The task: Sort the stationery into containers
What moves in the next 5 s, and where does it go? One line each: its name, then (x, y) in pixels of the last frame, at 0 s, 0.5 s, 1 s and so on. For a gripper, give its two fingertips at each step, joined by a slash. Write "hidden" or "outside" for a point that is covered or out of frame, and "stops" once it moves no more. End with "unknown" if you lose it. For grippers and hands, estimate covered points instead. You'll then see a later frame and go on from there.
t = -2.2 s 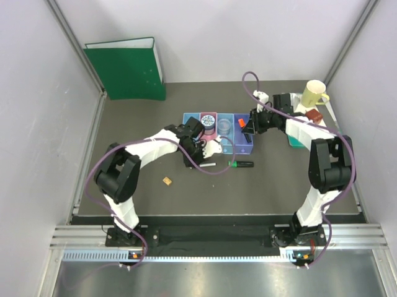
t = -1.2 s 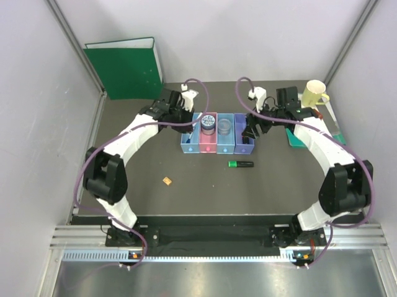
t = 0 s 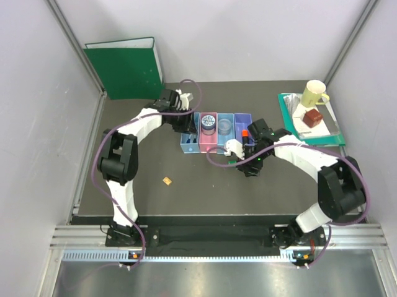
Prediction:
green-capped black highlighter: (241, 164) (241, 164) (241, 164) (243, 158) (244, 133) (246, 119) (243, 124) (244, 127) (239, 136) stops
robot's left gripper: (192, 133)/(198, 133) (190, 128)/(196, 130) (181, 139)/(185, 144) (169, 153)/(170, 163) (171, 164)/(167, 174) (173, 161)/(168, 171) (175, 177)/(169, 187) (173, 181)/(168, 190) (170, 181)/(167, 186) (175, 177)/(173, 180) (210, 135)/(210, 138)
robot's right gripper: (246, 175)/(246, 163) (239, 169)/(239, 159) (236, 164)/(236, 163) (239, 160)/(240, 158) (240, 123)/(241, 121) (243, 115)/(245, 114) (240, 125)/(241, 124) (241, 124)/(245, 122) (240, 125)/(249, 122) (241, 118)/(255, 111) (248, 126)/(263, 116)

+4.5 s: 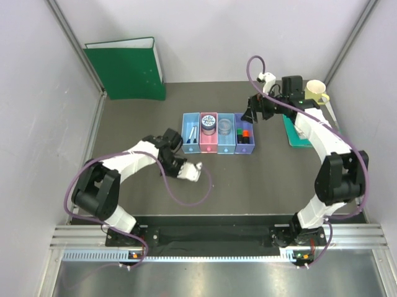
robot's left gripper: (177, 174)/(176, 177) (212, 134)/(212, 137) (219, 129)/(220, 131) (214, 129)/(216, 131) (210, 125)/(216, 133) (202, 121)/(204, 122) (206, 123)/(208, 123) (207, 131)/(210, 131) (207, 126)/(209, 126) (200, 120)/(203, 122) (196, 123)/(199, 125)
robot's right gripper: (242, 118)/(256, 110) (248, 127)/(263, 117) (259, 132)/(275, 123) (262, 131)/(278, 122) (261, 131)/(277, 122) (250, 133)/(260, 126) (246, 133)/(254, 127) (246, 133)/(253, 126) (240, 135)/(246, 129) (227, 136)/(230, 133) (227, 144)/(229, 139)

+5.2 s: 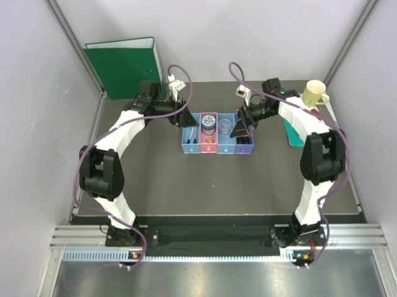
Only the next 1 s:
robot's left gripper: (193, 120)/(199, 124) (159, 102)/(173, 113) (143, 118)/(159, 128)
robot's right gripper: (230, 137)/(235, 129) (259, 126)/(274, 108) (271, 136)/(288, 118)

